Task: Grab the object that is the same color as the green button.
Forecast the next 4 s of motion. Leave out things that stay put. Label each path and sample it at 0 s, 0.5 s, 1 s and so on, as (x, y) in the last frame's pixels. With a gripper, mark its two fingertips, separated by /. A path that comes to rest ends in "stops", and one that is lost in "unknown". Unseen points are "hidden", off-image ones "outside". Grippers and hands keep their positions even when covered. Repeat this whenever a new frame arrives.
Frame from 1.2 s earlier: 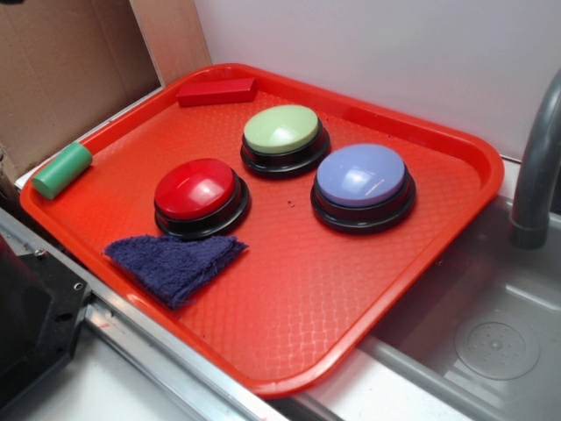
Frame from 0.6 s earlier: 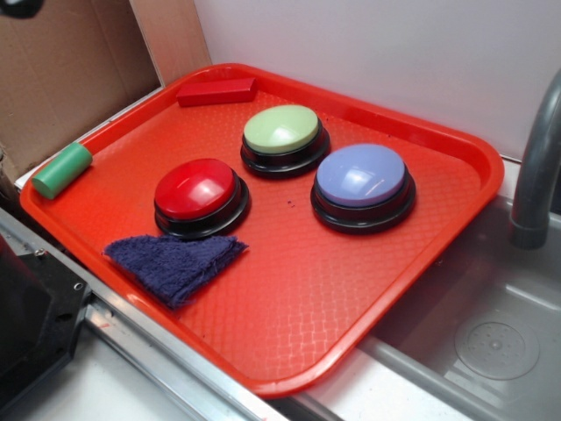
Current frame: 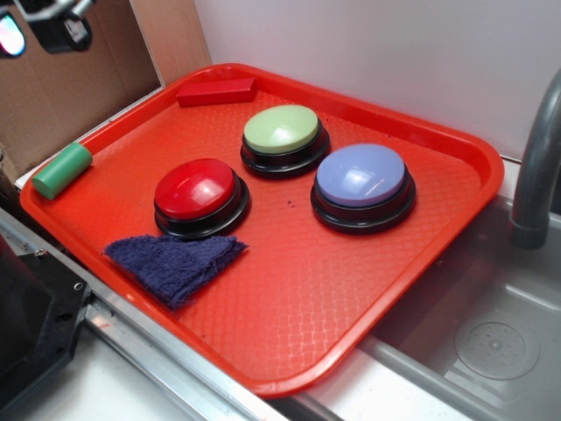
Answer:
green cylinder: (62, 170) (62, 170) (62, 170) (62, 170) (62, 170) (73, 175) (86, 184) (82, 172) (73, 135)
robot's right gripper: (22, 53)/(77, 48) (38, 101)/(95, 93) (46, 134)/(101, 132) (40, 154)/(95, 154) (54, 166)/(106, 169) (72, 173)/(123, 175) (84, 179)/(126, 181) (80, 182)/(117, 180) (69, 87)/(111, 83)

